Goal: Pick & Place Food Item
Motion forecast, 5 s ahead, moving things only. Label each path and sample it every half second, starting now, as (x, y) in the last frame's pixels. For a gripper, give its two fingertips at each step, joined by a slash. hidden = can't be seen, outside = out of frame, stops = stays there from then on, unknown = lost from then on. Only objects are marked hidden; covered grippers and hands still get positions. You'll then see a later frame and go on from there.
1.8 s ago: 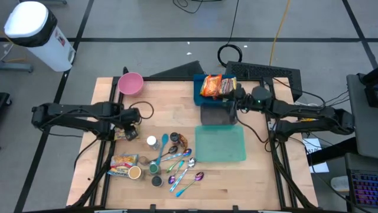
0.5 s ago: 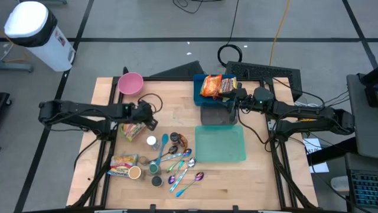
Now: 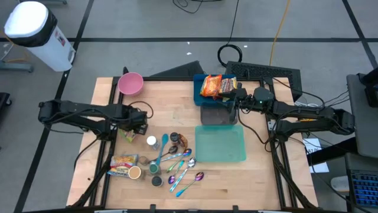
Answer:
pink and green snack bag: (131, 130) (132, 131) (133, 129) (145, 113) (167, 95) (185, 85) (194, 85) (194, 85) (193, 86) (195, 87) (198, 89)
robot's left gripper: (130, 128)/(136, 130) (130, 130)/(136, 131) (135, 128)/(136, 128) (147, 109)/(148, 109) (173, 83)/(173, 83) (184, 83)/(184, 84) (192, 83)/(192, 84) (192, 83)/(193, 83) (192, 83)/(193, 83) (195, 84)/(198, 90) (191, 82)/(196, 92)
robot's right gripper: (216, 101)/(218, 94) (216, 101)/(218, 94) (216, 101)/(218, 94) (216, 101)/(218, 94) (216, 101)/(218, 94) (207, 91)/(210, 84) (200, 83)/(205, 76) (202, 80)/(204, 77) (202, 79)/(202, 79) (205, 77)/(205, 77) (210, 74)/(210, 74)

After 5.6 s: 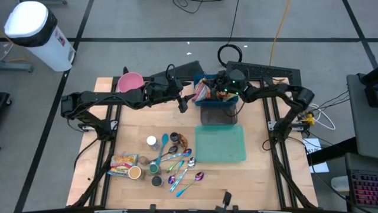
pink and green snack bag: (201, 91) (201, 88) (200, 89) (200, 88) (199, 88) (198, 83) stops
robot's left gripper: (191, 83)/(196, 93) (191, 83)/(196, 94) (189, 84)/(194, 95) (187, 84)/(192, 94) (187, 83)/(192, 94) (187, 83)/(192, 94) (187, 84)/(192, 94) (186, 84)/(192, 94) (171, 95)/(175, 105) (127, 133)/(134, 141) (112, 155)/(116, 165)
robot's right gripper: (203, 81)/(203, 81) (205, 78)/(205, 78) (203, 85)/(206, 79) (199, 91)/(202, 85) (200, 87)/(201, 85) (198, 78)/(198, 78) (198, 81)/(198, 81) (200, 83)/(203, 80) (201, 92)/(204, 83) (203, 116)/(204, 105) (202, 119)/(203, 109)

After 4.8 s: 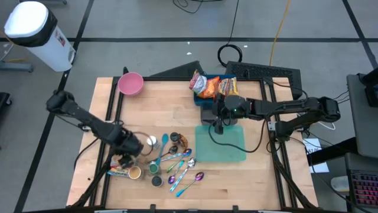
blue and yellow snack bag: (123, 166) (123, 166) (123, 166) (123, 164) (124, 163) (125, 162) (129, 154) (131, 153) (131, 154) (131, 151) (139, 125)
paper cup: (135, 173) (135, 173) (135, 173) (139, 174) (142, 176) (146, 177) stops
robot's left gripper: (117, 152)/(121, 162) (120, 156)/(122, 166) (124, 159)/(126, 168) (126, 161)/(127, 167) (124, 163)/(124, 164) (125, 159)/(125, 159) (129, 147)/(129, 147) (122, 149)/(126, 155) (123, 153)/(126, 157) (124, 155)/(124, 155) (133, 132)/(133, 133)

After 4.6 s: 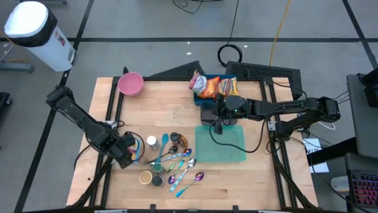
blue and yellow snack bag: (131, 150) (141, 118) (150, 77) (177, 81) (198, 84) (201, 85) (204, 86) (210, 83) (216, 80) (217, 83) (218, 85)
robot's left gripper: (125, 151)/(125, 152) (139, 121)/(139, 121) (149, 83)/(149, 83) (181, 80)/(181, 81) (197, 83)/(197, 84) (196, 82)/(196, 83) (198, 87)/(198, 89) (184, 83)/(188, 91) stops
robot's right gripper: (201, 119)/(202, 109) (201, 119)/(202, 109) (196, 111)/(198, 101) (195, 90)/(200, 82) (205, 85)/(209, 80) (203, 85)/(206, 82) (205, 84)/(205, 84) (219, 74)/(219, 74) (219, 76)/(219, 75) (214, 90)/(216, 88) (219, 94)/(223, 90)

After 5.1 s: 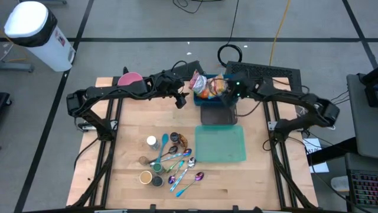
brown croissant: (182, 141) (182, 141) (182, 141) (182, 141) (182, 141) (182, 141) (182, 141) (182, 141) (182, 141) (184, 137) (190, 125)
robot's left gripper: (184, 85)/(188, 93) (184, 85)/(188, 93) (184, 85)/(189, 93) (184, 85)/(189, 93) (184, 85)/(189, 93) (184, 89)/(187, 98) (174, 114)/(174, 123) (179, 130)/(175, 140) (186, 138)/(182, 148) (184, 140)/(183, 142) (191, 115)/(191, 116)
robot's right gripper: (221, 92)/(226, 87) (217, 83)/(220, 81) (219, 90)/(219, 90) (218, 80)/(218, 80) (219, 83)/(219, 83) (220, 77)/(221, 76) (216, 98)/(217, 92) (216, 106)/(216, 100) stops

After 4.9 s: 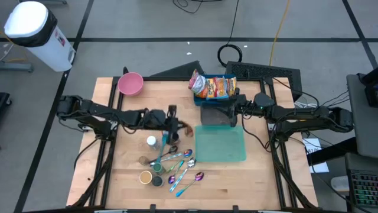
brown croissant: (187, 128) (200, 116) (201, 132) stops
black-lidded spice jar: (175, 138) (175, 138) (175, 138) (175, 138) (175, 138) (175, 138) (175, 138) (175, 138) (179, 134) (191, 121) (196, 117)
robot's left gripper: (188, 125)/(188, 125) (201, 111)/(201, 111) (204, 132)/(204, 132) (202, 136)/(202, 136) (202, 132)/(202, 133) (202, 124)/(199, 131) (187, 125)/(185, 136) (175, 131)/(174, 141) (179, 128)/(178, 136) (194, 111)/(193, 120) (196, 112)/(195, 121)
robot's right gripper: (216, 107)/(216, 101) (216, 105)/(217, 99) (216, 105)/(217, 99) (216, 105)/(217, 99) (216, 105)/(217, 99) (216, 105)/(217, 99) (216, 105)/(217, 100) (216, 105)/(217, 100) (216, 105)/(217, 99) (210, 115)/(212, 104) (196, 123)/(197, 111)

